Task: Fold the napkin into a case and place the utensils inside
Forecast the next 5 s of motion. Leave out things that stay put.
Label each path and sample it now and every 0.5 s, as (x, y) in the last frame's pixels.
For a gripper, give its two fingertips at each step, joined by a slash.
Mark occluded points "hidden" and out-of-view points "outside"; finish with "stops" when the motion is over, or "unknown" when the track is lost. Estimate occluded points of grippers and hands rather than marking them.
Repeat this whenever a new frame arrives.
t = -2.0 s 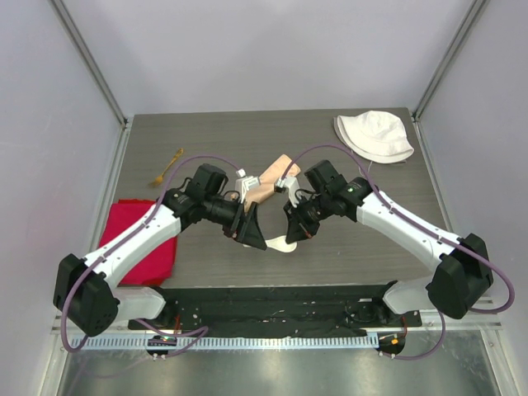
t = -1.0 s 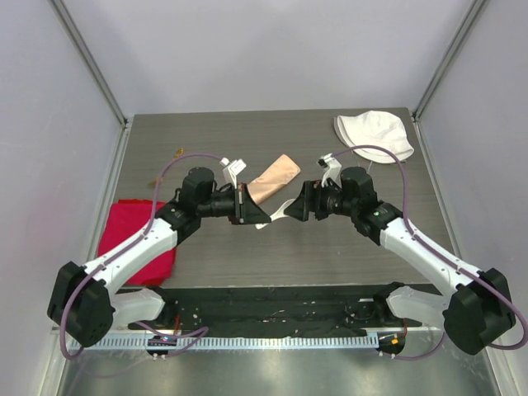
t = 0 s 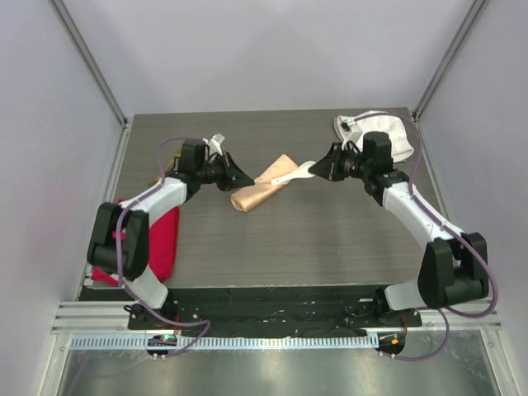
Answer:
white spoon: (295, 172) (286, 170) (277, 168) (270, 170) (265, 175) (260, 179) (259, 180) (261, 180) (261, 180) (261, 180) hidden
gold fork: (168, 167) (168, 167) (168, 167) (168, 167) (168, 167) (168, 167) (168, 167) (168, 167) (168, 167) (173, 170) (197, 179)
robot's left gripper: (254, 183)/(254, 183) (243, 193)/(243, 193) (238, 198)/(238, 198) (238, 196)/(238, 196) (239, 197)/(239, 197) (239, 197)/(239, 197) (226, 179)/(232, 175) (178, 147)/(190, 143) (162, 168)/(173, 166) (173, 169)/(173, 169) (205, 175)/(205, 175)
robot's right gripper: (310, 170)/(310, 170) (301, 155)/(301, 155) (287, 158)/(287, 158) (286, 161)/(286, 161) (274, 169)/(274, 169) (265, 174)/(266, 173) (266, 167)/(282, 165) (274, 163)/(295, 162) (272, 202)/(291, 198) (272, 197)/(292, 193) (242, 192)/(262, 192)

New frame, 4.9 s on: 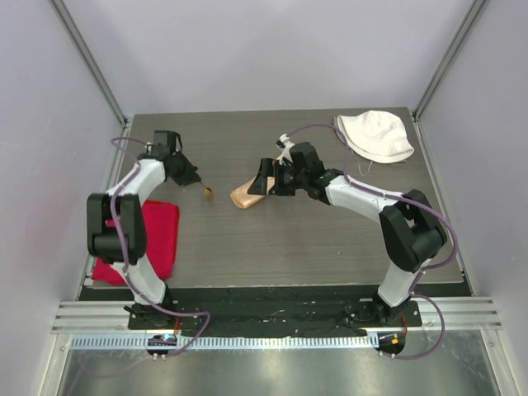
gold fork: (196, 179) (206, 178) (216, 182) (224, 198) (238, 233) (245, 237) (249, 231) (253, 222) (260, 208) (283, 176) (298, 165)
robot's left gripper: (200, 178)/(200, 178) (218, 176)/(218, 176) (214, 177)/(214, 177) (205, 190)/(225, 176) (229, 207)/(248, 209) (248, 233)/(256, 233) (256, 225)/(256, 225) (260, 217)/(260, 217) (260, 215)/(260, 215) (245, 181)/(245, 181) (243, 191)/(243, 191)
robot's right gripper: (248, 193)/(268, 193) (221, 196)/(242, 193) (229, 197)/(233, 196) (248, 203)/(248, 203) (267, 238)/(267, 238) (272, 232)/(272, 232) (270, 217)/(285, 202) (275, 208)/(284, 202) (279, 198)/(279, 197) (309, 156)/(309, 156) (322, 144)/(322, 144)

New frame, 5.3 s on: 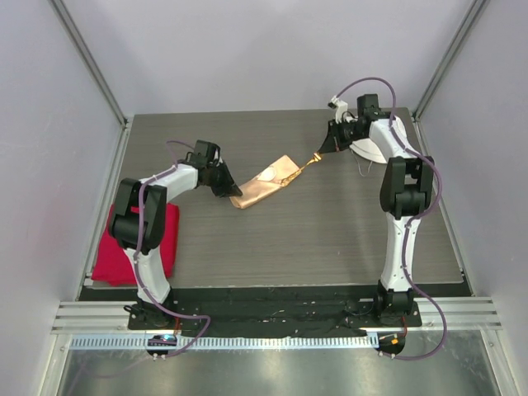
peach folded napkin: (265, 182) (260, 183) (259, 183) (254, 188) (255, 190) (257, 202) (259, 215) (260, 218) (259, 217) (257, 212) (255, 208)
white spoon: (259, 181) (253, 182) (252, 183) (248, 187) (249, 187) (253, 195) (257, 203) (258, 205) (258, 205) hidden hidden
gold fork: (301, 169) (295, 167) (294, 163) (284, 169) (278, 174) (271, 186) (265, 199) stops
robot's left gripper: (241, 193)/(241, 193) (240, 197)/(240, 197) (236, 194)/(236, 194) (233, 205)/(233, 205) (233, 205)/(233, 205) (234, 205)/(234, 205) (235, 205)/(236, 205) (253, 215)/(253, 215) (261, 238)/(261, 238) (270, 221)/(270, 221) (275, 205)/(275, 205)
robot's right gripper: (319, 152)/(319, 152) (312, 149)/(312, 148) (311, 145)/(311, 145) (301, 150)/(301, 150) (293, 155)/(293, 155) (287, 174)/(287, 174) (283, 184)/(283, 184) (283, 186)/(283, 186) (283, 185)/(283, 185) (287, 182)/(287, 182) (288, 188)/(288, 189)

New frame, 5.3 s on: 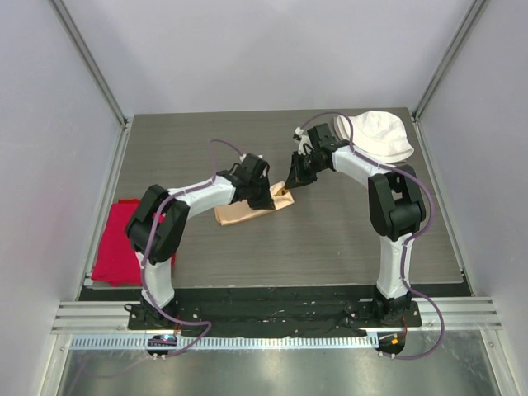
gold fork: (264, 201) (264, 201) (264, 201) (261, 202) (258, 202) (255, 201) (253, 200) (253, 203) (251, 202) stops
robot's left gripper: (274, 206)/(274, 206) (215, 215)/(215, 215) (220, 213)/(220, 213) (218, 218)/(218, 218) stops
robot's right gripper: (286, 188)/(286, 188) (286, 188)/(286, 188) (285, 188)/(286, 188) (284, 189)/(285, 189) (276, 192)/(277, 192) (272, 199)/(275, 199) (261, 178)/(274, 176) (265, 187)/(276, 185) (269, 188)/(277, 185) (270, 186)/(276, 184) (269, 181)/(275, 180)

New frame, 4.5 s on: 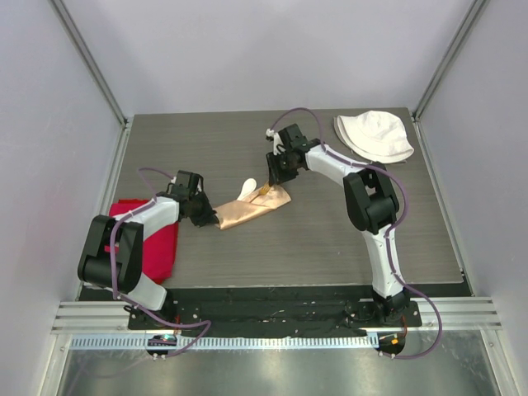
peach folded napkin: (252, 207) (252, 206) (252, 206) (253, 207) (253, 209) (253, 209) (253, 209) (254, 209) (255, 212) (257, 221) (257, 221)
white spoon: (243, 196) (243, 196) (243, 196) (243, 196) (243, 196) (242, 196) (242, 197) (243, 198) (248, 203) (246, 212) (247, 211)
gold fork: (251, 200) (251, 199) (251, 199) (253, 203) (256, 210) (256, 210) (256, 210) (257, 210) (260, 214) (262, 226) (262, 226)
robot's left gripper: (218, 221)/(218, 221) (218, 221)/(218, 221) (218, 221)/(218, 221) (219, 222)/(219, 222) (219, 223)/(219, 223) (219, 223)/(219, 223) (219, 223)/(219, 223) (219, 223)/(219, 223) (219, 223)/(219, 223) (219, 223)/(219, 223) (213, 206)/(213, 206)
robot's right gripper: (270, 185)/(276, 184) (268, 181)/(275, 179) (267, 182)/(271, 181) (269, 184)/(270, 184) (273, 200)/(277, 199) (257, 181)/(272, 175) (247, 185)/(253, 182) (250, 186)/(251, 186) (257, 188)/(258, 188) (258, 202)/(260, 202) (259, 201)/(261, 200)

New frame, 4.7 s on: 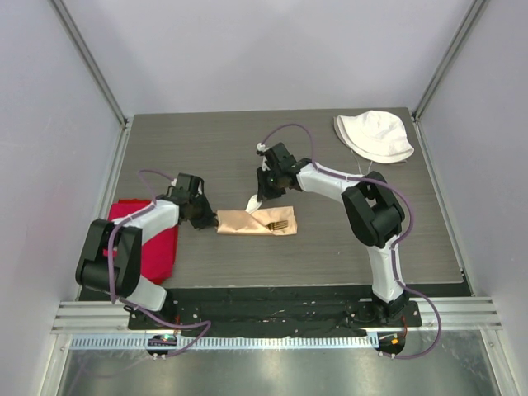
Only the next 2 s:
robot's left gripper: (217, 223)/(217, 223) (236, 219)/(236, 219) (260, 243)/(260, 243) (263, 231)/(263, 231) (263, 226)/(263, 226)

